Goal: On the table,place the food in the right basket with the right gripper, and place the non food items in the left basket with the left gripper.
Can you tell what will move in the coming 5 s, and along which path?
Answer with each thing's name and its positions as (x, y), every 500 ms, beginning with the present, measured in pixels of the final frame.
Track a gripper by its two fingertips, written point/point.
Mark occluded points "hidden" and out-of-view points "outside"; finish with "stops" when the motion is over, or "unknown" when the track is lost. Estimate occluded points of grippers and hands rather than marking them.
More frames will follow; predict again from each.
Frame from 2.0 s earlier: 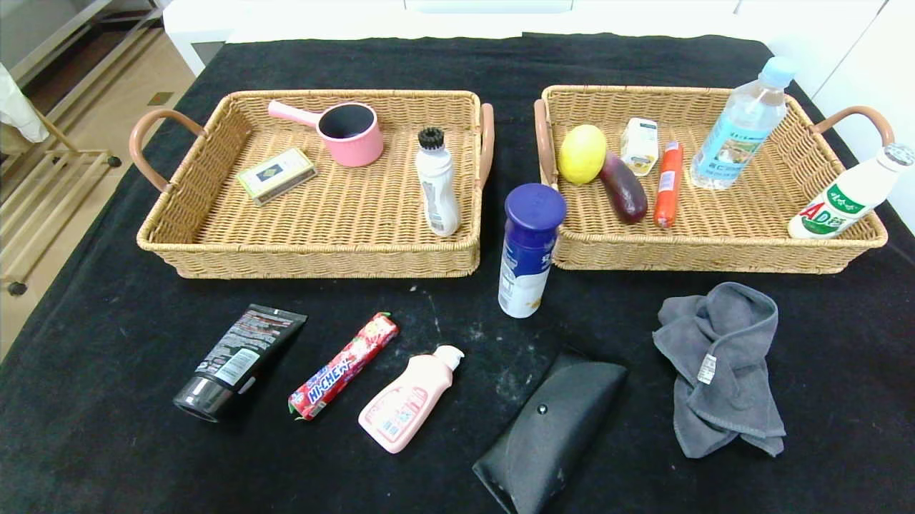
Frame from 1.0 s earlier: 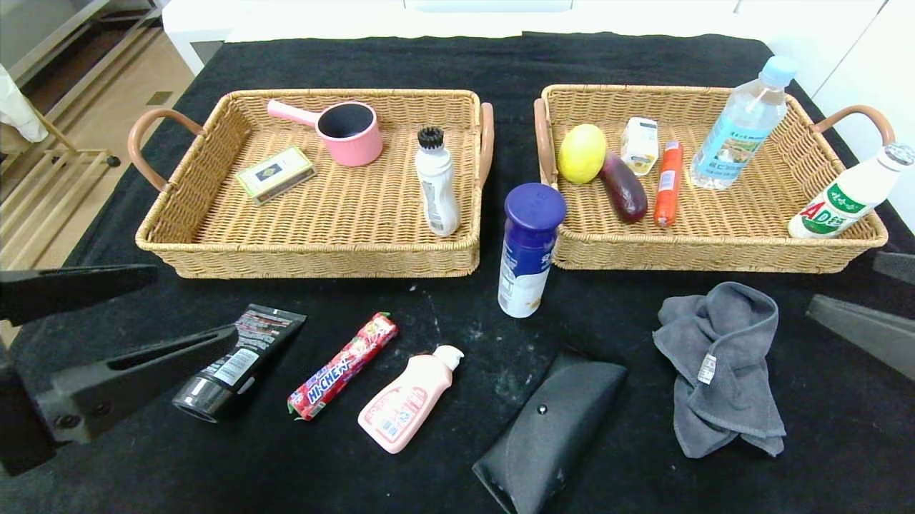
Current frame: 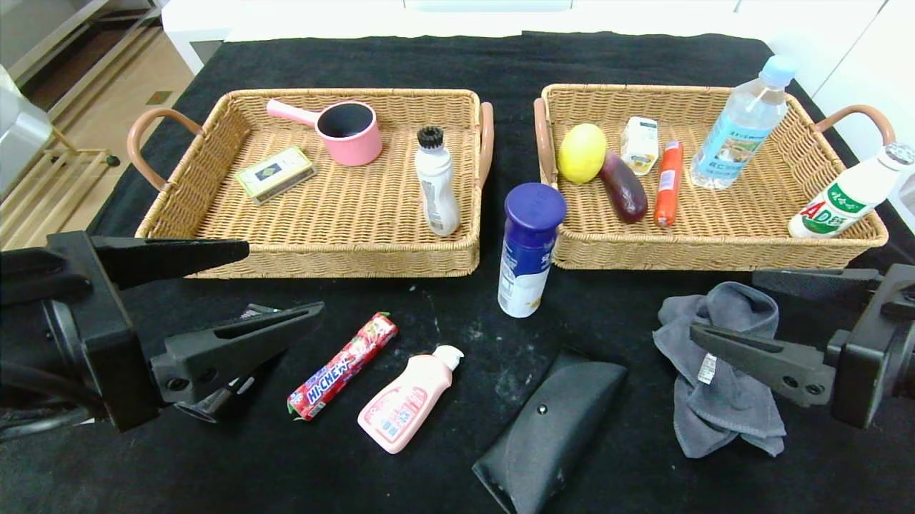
purple and white yogurt bottle: (529, 248) (529, 248) (529, 248) (529, 248) (529, 248) (529, 248) (529, 248) (530, 243) (532, 223) (535, 202) (574, 136)
robot's right gripper: (699, 329)/(759, 278) (643, 329)/(707, 275) (564, 320)/(631, 269) (518, 289)/(589, 243) (497, 263)/(570, 224) (478, 251)/(551, 215) (473, 244)/(540, 212) (489, 237)/(523, 221) (487, 237)/(522, 220) (485, 217)/(522, 199) (519, 124)/(562, 112)

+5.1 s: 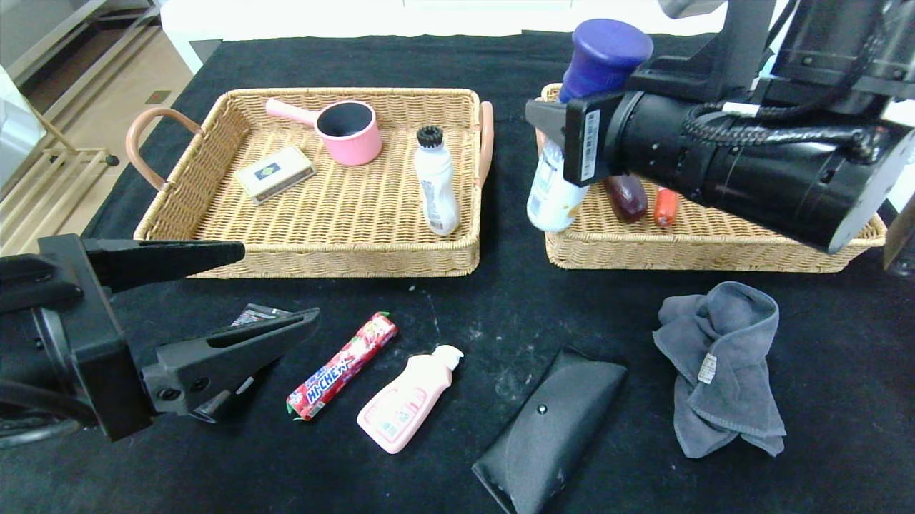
purple and white yogurt bottle: (583, 121) (668, 83) (749, 86) (786, 110) (804, 131) (792, 147) (763, 162) (753, 163) stops
robot's right gripper: (532, 110)/(574, 100) (626, 56)/(668, 51) (707, 57)/(750, 54) (750, 89)/(791, 88) (774, 114)/(815, 114) (772, 121)/(812, 122) (756, 124)/(821, 125) (746, 125)/(822, 126) (756, 110)/(840, 112) (759, 105)/(850, 105) (751, 108)/(841, 105)

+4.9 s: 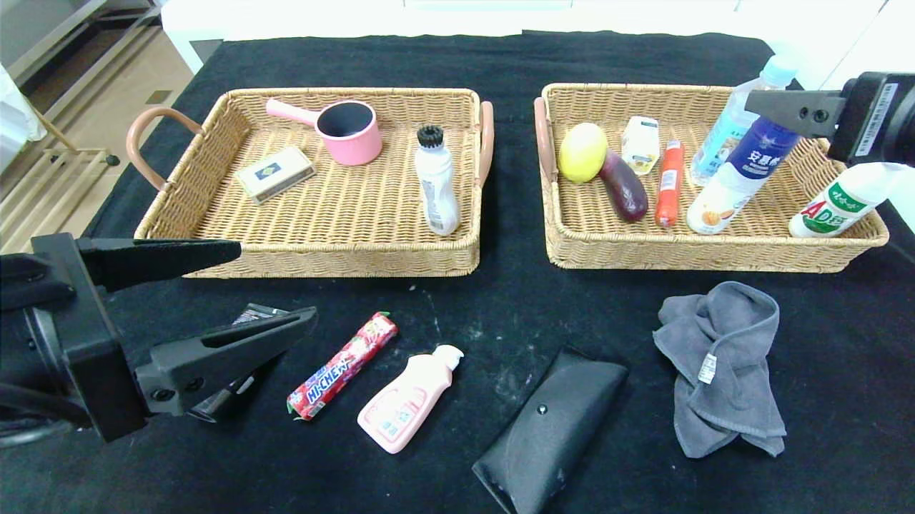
robot's right gripper: (754, 102)/(845, 100) (752, 147)/(842, 133) (758, 191)/(845, 168) (752, 237)/(836, 208) (754, 283)/(838, 251) (756, 314)/(848, 301) (721, 327)/(813, 336) (698, 341)/(788, 356) (689, 349)/(778, 363) (686, 352)/(774, 367) (706, 356)/(752, 364)

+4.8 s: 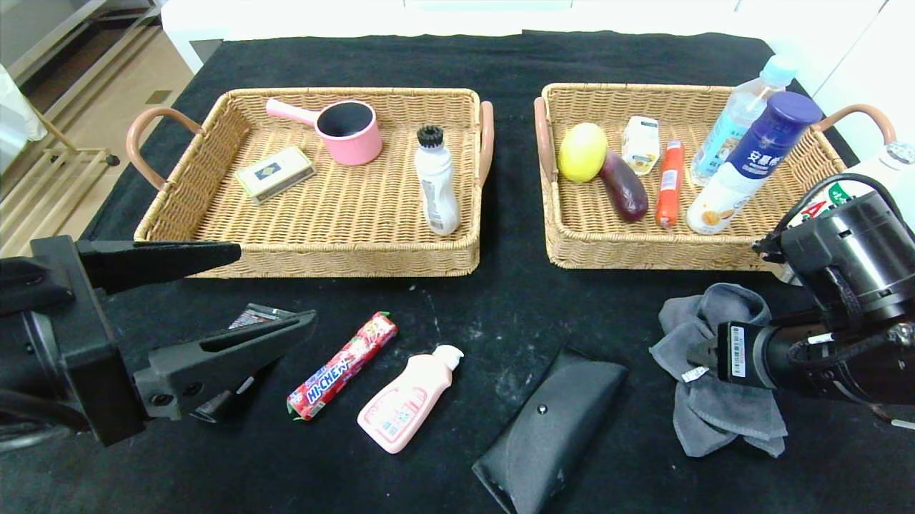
gray cloth: (719, 370) (726, 366) (726, 366) (725, 342) (718, 317) (679, 282) (630, 259) (560, 274) (521, 302) (518, 320) (515, 336)
robot's right gripper: (696, 355)/(762, 366) (725, 360)/(733, 361) (725, 360)/(733, 361) (729, 350)/(737, 352) (722, 314)/(730, 316) (701, 267)/(709, 268) (630, 253)/(638, 255) (558, 265)/(566, 266) (519, 293)/(526, 293) (511, 303)/(525, 304) (490, 302)/(547, 306)

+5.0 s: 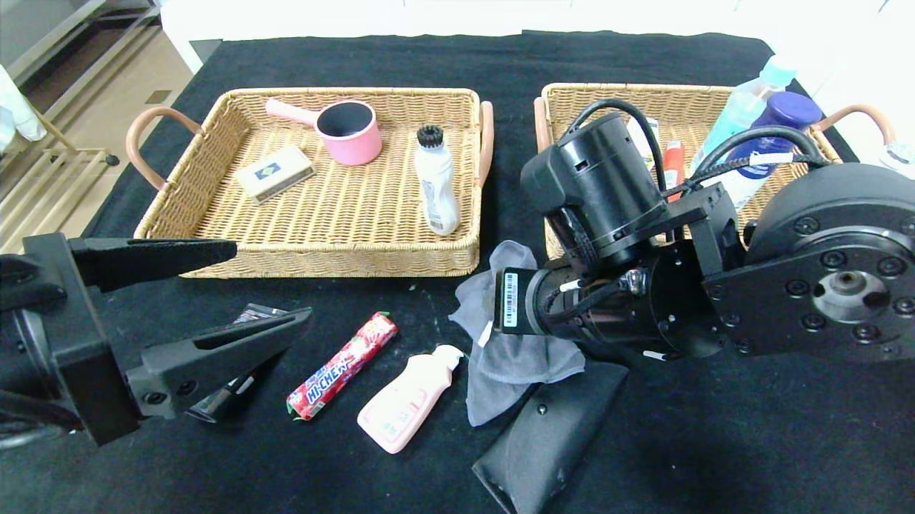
robot's left gripper: (231, 250)/(298, 319) (231, 250)/(298, 318) (231, 250)/(298, 318) (233, 251)/(300, 320) (236, 253)/(303, 321) (243, 260)/(309, 328) (256, 270)/(321, 336) (256, 271)/(321, 337) (257, 282)/(321, 352) (194, 294)/(266, 366) (146, 306)/(229, 361)
robot's right gripper: (490, 302)/(547, 306) (485, 297)/(560, 300) (506, 294)/(589, 283) (563, 304)/(642, 272) (676, 303)/(735, 260) (771, 318)/(811, 267) (835, 297)/(871, 254) (827, 315)/(868, 270) (825, 327)/(866, 281) (829, 327)/(870, 279) (833, 328)/(874, 278)

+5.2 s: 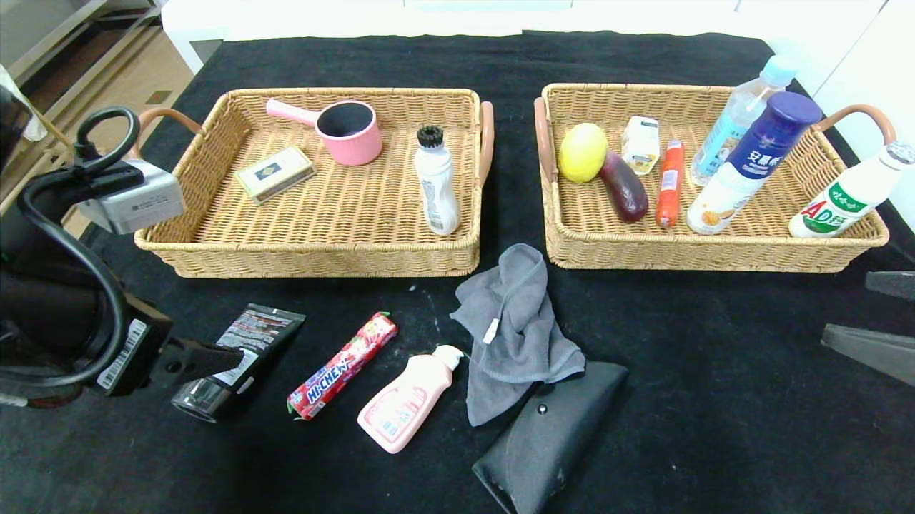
black cosmetic tube: (239, 361) (239, 361) (239, 361) (239, 361) (239, 361) (239, 361) (239, 361) (239, 361) (239, 361) (239, 360) (229, 346)
robot's left gripper: (147, 309)/(230, 356) (158, 322)/(238, 361) (164, 330)/(242, 366) (180, 337)/(255, 371) (196, 345)/(267, 378) (206, 342)/(276, 373) (214, 345)/(270, 371) (229, 352)/(255, 363) (228, 352)/(253, 363) (232, 352)/(254, 363) (223, 339)/(245, 350)
robot's right gripper: (834, 331)/(874, 281) (830, 344)/(869, 288) (827, 349)/(866, 292) stops

